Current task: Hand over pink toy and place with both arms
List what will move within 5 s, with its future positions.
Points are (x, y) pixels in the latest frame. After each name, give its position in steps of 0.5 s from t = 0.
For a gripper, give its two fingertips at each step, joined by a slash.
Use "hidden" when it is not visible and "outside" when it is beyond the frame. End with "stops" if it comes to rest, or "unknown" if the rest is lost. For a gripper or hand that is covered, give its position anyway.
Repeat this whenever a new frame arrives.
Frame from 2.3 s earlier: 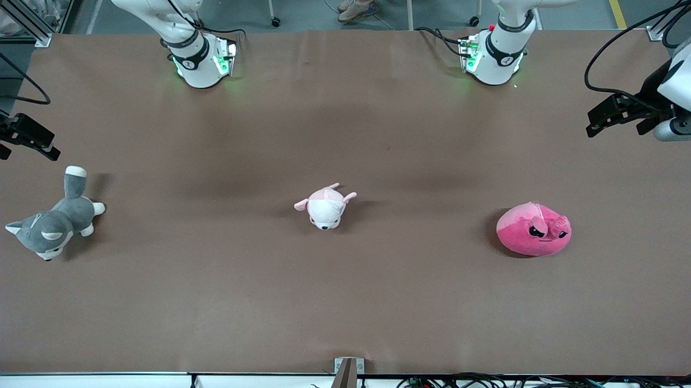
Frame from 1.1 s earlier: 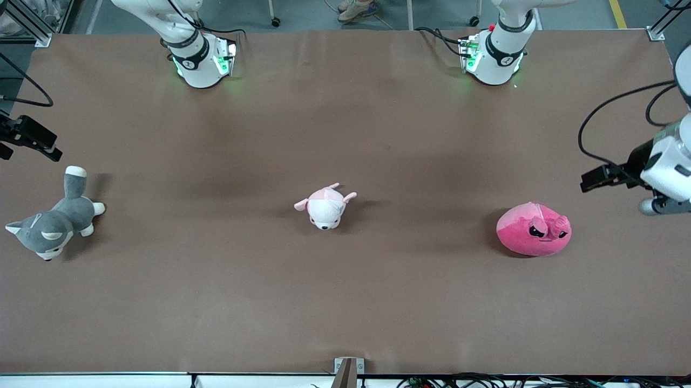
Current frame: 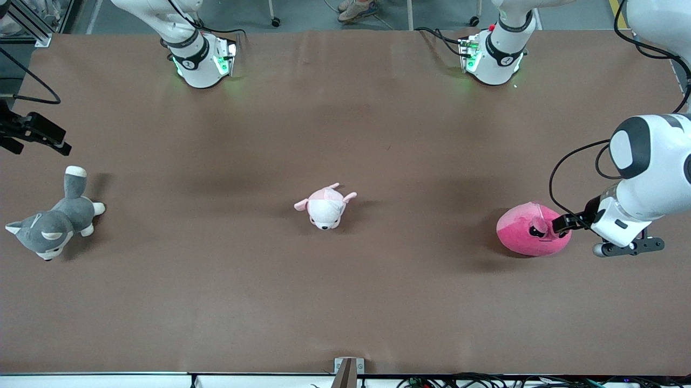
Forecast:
bright pink round plush toy: (533, 230) (533, 230) (534, 229) (522, 222) (511, 215) (451, 187) (378, 151) (342, 141) (324, 140) (321, 140) (316, 140)
robot's left gripper: (556, 230)/(584, 227) (553, 227)/(576, 224) (564, 226)/(566, 226) (569, 224)/(571, 223) (538, 201)/(540, 201) (454, 164)/(457, 164) (381, 121)/(383, 121) (326, 110)/(328, 109) (321, 108)/(323, 108) (315, 108)/(317, 108) (313, 109)/(315, 108)
robot's right gripper: (24, 151)/(68, 152) (75, 151)/(113, 146) (130, 148)/(160, 138) (186, 145)/(212, 131) (198, 143)/(224, 128) (224, 131)/(248, 116) (238, 131)/(261, 117) (258, 124)/(281, 111) (265, 123)/(289, 110) (273, 123)/(296, 111) (276, 129)/(298, 117)

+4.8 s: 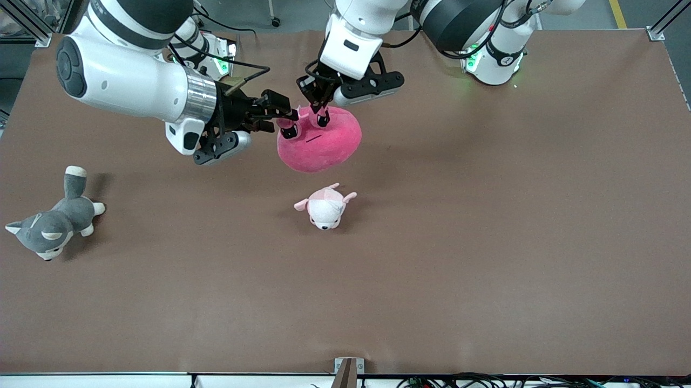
bright pink round plush toy: (320, 140) (315, 140) (317, 140) (303, 141) (243, 158) (179, 190) (170, 203) (189, 199) (190, 202) stops
robot's left gripper: (314, 110)/(317, 109) (312, 110)/(315, 109) (311, 111)/(314, 110) (307, 117)/(323, 113) (341, 151)/(378, 139) (451, 190)/(491, 177) (522, 187)/(565, 174) (559, 180)/(605, 171) (597, 158)/(640, 150) (594, 133)/(639, 126) (575, 131)/(621, 127)
robot's right gripper: (275, 127)/(297, 115) (277, 132)/(299, 121) (288, 129)/(292, 127) (287, 125)/(290, 123) (233, 139)/(236, 138) (166, 175)/(169, 175) (148, 196)/(150, 196) (162, 195)/(163, 195) (164, 198)/(166, 199) (168, 200)/(170, 200) (171, 202)/(173, 202)

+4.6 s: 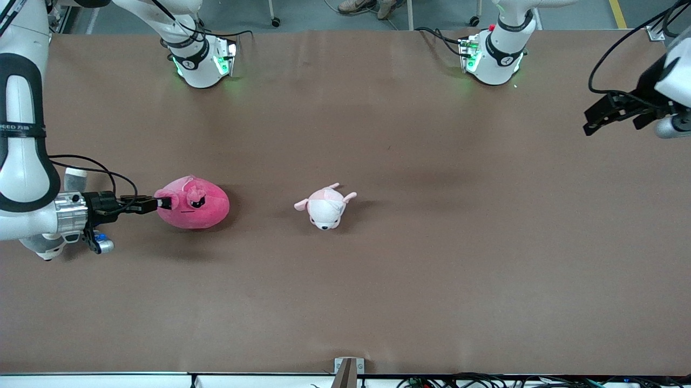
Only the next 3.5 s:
robot's left gripper: (587, 132)/(632, 126) (574, 131)/(620, 127) (569, 133)/(614, 129) (568, 133)/(613, 129) (562, 131)/(607, 128) (557, 125)/(603, 123) (558, 116)/(604, 114) (561, 110)/(609, 113)
robot's right gripper: (169, 200)/(171, 200) (171, 203)/(173, 203) (168, 210)/(174, 211) (107, 212)/(126, 212) (42, 179)/(78, 180) outside/(31, 154) (13, 142)/(59, 145) (20, 136)/(64, 139)

